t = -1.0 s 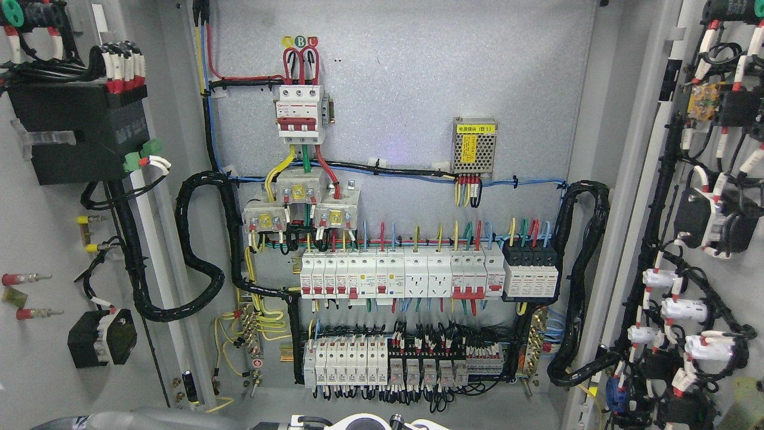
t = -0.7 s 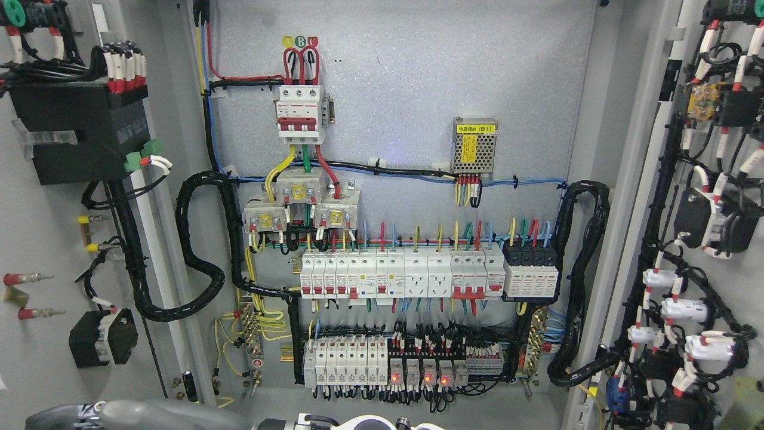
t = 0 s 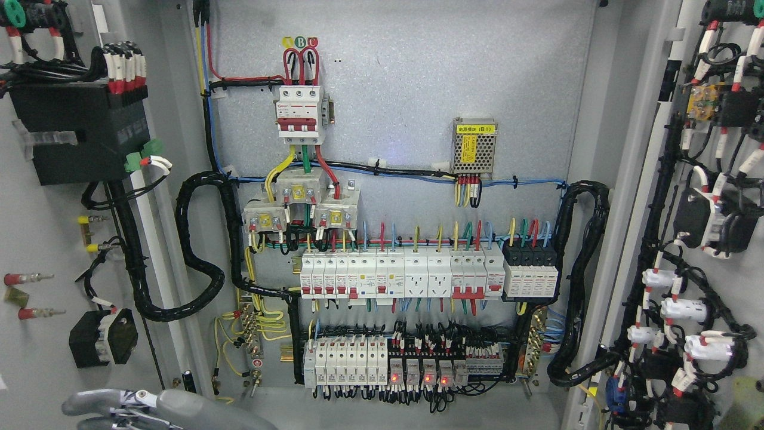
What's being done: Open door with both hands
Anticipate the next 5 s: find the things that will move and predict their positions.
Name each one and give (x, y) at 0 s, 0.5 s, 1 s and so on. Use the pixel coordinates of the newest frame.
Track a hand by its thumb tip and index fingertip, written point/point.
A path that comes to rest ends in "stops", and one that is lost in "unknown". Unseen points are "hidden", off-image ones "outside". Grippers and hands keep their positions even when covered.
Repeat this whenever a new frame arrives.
right robot hand: (62, 408)/(79, 425) (148, 398)/(160, 418) (229, 391)/(241, 411) outside outside outside outside outside outside outside outside

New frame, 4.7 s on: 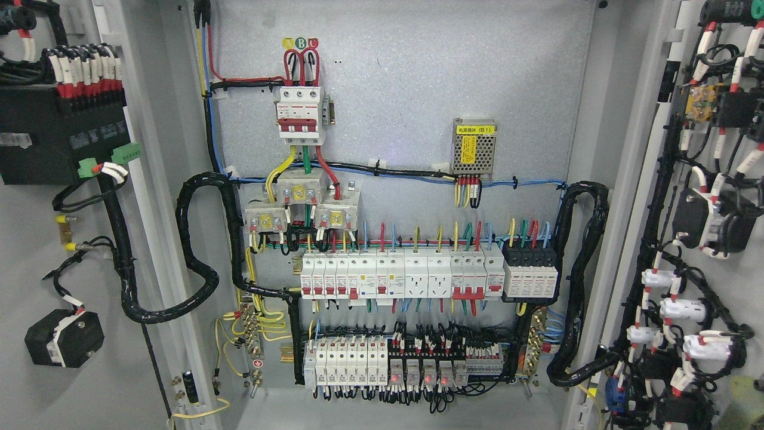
grey cabinet door with black meter: (62, 235) (60, 239) (57, 242) (54, 246) stops
grey cabinet door with wired switches: (704, 237) (707, 241) (710, 245) (714, 250) stops
left robot hand: outside outside outside outside (0, 429)/(7, 415) (0, 428)/(6, 409) (0, 425)/(7, 406) (0, 413)/(11, 394) (3, 417)/(54, 385) (72, 425)/(134, 402) (152, 429)/(212, 422)

